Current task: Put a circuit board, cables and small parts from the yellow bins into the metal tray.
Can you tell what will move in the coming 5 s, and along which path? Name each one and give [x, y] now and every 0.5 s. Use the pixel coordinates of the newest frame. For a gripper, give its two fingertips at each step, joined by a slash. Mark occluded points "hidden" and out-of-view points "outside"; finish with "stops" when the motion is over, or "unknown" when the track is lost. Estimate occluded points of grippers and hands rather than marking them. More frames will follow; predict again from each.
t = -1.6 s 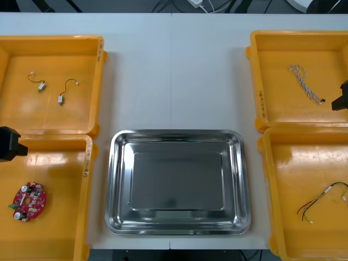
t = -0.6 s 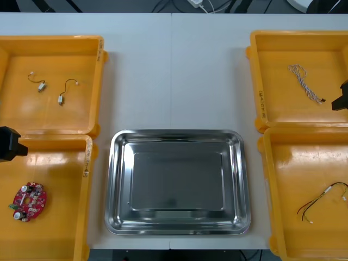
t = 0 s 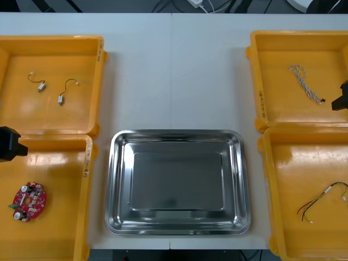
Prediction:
robot's left gripper: [27, 153]/[6, 155] [27, 153]/[6, 155] [27, 153]/[6, 155] [27, 153]/[6, 155] [27, 153]/[6, 155] [27, 153]/[6, 155] [27, 153]/[6, 156] [23, 158]/[2, 160] [16, 155]/outside [10, 150]/outside outside
robot's right gripper: [332, 108]/outside [332, 108]/outside [332, 108]/outside [332, 108]/outside [332, 108]/outside [332, 108]/outside [332, 108]/outside [332, 109]/outside [332, 112]/outside [329, 121]/outside outside

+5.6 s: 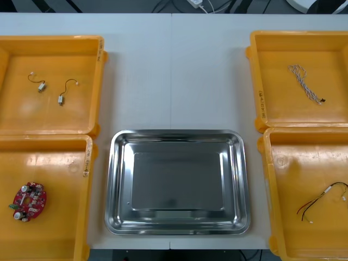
robot's left gripper: outside outside outside outside [5, 186]/outside [11, 192]/outside [17, 195]/[2, 212] [19, 199]/[4, 217] [20, 200]/[6, 218] [15, 205]/[11, 211] [14, 206]/[13, 207]
robot's right gripper: outside outside [342, 182]/outside [342, 180]/outside [334, 181]/[347, 199] [327, 178]/[339, 195] [321, 178]/[333, 195] [316, 180]/[329, 197] [317, 183]/[325, 194] [320, 188]/[320, 189] [323, 190]/[323, 190]

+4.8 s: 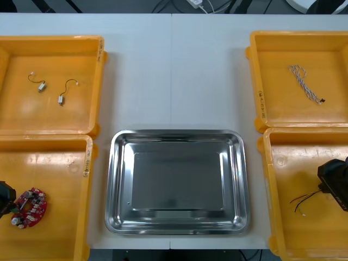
round red circuit board: [29, 208] [30, 208] [27, 207] [20, 204] [14, 201] [22, 188] [31, 175] [47, 167] [67, 163] [92, 169] [117, 177]
red, black and yellow wire harness: [318, 198] [327, 196] [334, 190] [338, 179] [341, 169] [337, 164] [333, 160] [326, 160] [315, 165] [311, 167] [309, 169]
robot's left gripper: [14, 206]/[13, 207] [14, 205]/[13, 207] [13, 212]/[11, 214] [2, 211]/[1, 213] outside outside [13, 161]/[11, 162] [39, 149]/[37, 150] [60, 145]/[58, 146] [83, 148]/[81, 148] [109, 157]/[107, 158]
robot's right gripper: [320, 188]/[320, 188] [334, 189]/[334, 189] outside outside outside outside outside [319, 138]/[319, 138] [309, 145]/[310, 145] [297, 147]/[298, 147] [297, 147]/[298, 147]

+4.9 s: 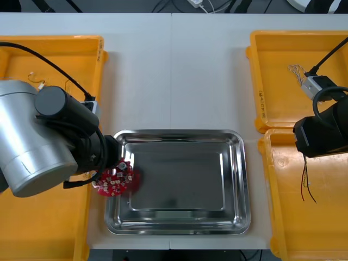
round red circuit board: [113, 176] [131, 181] [140, 183] [144, 188] [146, 196] [147, 199] [147, 201] [150, 198] stops
red, black and yellow wire harness: [309, 169] [309, 169] [309, 168] [309, 166] [309, 166] [309, 166] [309, 166] [309, 166] [309, 168] [298, 172] [272, 178]
robot's left gripper: [105, 156]/[103, 157] [122, 162]/[121, 162] [132, 163]/[130, 163] [136, 168]/[135, 169] [138, 177]/[136, 177] [138, 179]/[137, 179] [139, 182]/[137, 182] [141, 181]/[136, 181] [150, 179]/[131, 180] [150, 178]/[132, 179] [145, 172]/[126, 175]
robot's right gripper: [297, 147]/[298, 147] [297, 147]/[298, 147] [298, 146]/[299, 146] [299, 145]/[300, 145] [299, 145]/[300, 144] [299, 145]/[300, 144] [299, 145]/[300, 144] [299, 145]/[300, 144] [299, 145]/[300, 144] [294, 149]/[294, 149] [257, 156]/[258, 156]

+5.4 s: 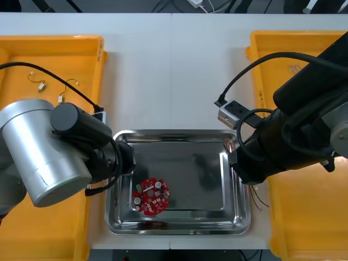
red, black and yellow wire harness: [252, 184] hidden hidden [217, 195] [216, 198] [215, 201] stops
robot's left gripper: [130, 161]/[111, 166] [108, 146]/[88, 151] [92, 133]/[72, 139] [77, 117]/[57, 122] [63, 104]/[44, 108] [58, 99]/[40, 102] [48, 100]/[30, 98] [44, 94]/[29, 88] [43, 88]/[27, 83] [44, 84]/[29, 79] [46, 81]/[31, 77]
robot's right gripper: [235, 165]/[235, 165] [216, 172]/[216, 172] [212, 189]/[212, 188] [214, 193]/[214, 192] [209, 203]/[209, 203] [201, 205]/[201, 205] [201, 210]/[202, 193] [201, 209]/[203, 189] [211, 186]/[215, 166] [226, 139]/[234, 121] [265, 99]/[276, 86]

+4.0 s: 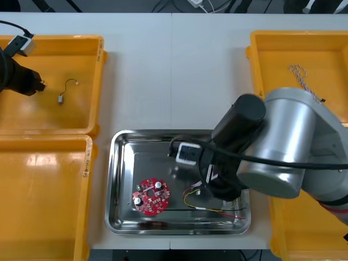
robot's left gripper: [43, 88]/[27, 83] [44, 84]/[29, 79] [46, 81]/[31, 77] [48, 83]/[32, 79] [48, 88]/[33, 84] [50, 89]/[35, 84] [44, 87]/[41, 86] [45, 88]/[42, 88] [36, 91]/[33, 90] [28, 85]/[24, 84] [36, 86]/[32, 85]
robot's right gripper: [211, 186]/[215, 166] [226, 139]/[234, 121] [265, 99]/[276, 86] [301, 81]/[314, 70] [317, 75]/[333, 68] [320, 68]/[337, 62] [308, 72]/[324, 69] [301, 81]/[316, 76] [297, 84]/[312, 80] [295, 91]/[310, 88] [301, 89]/[302, 89]

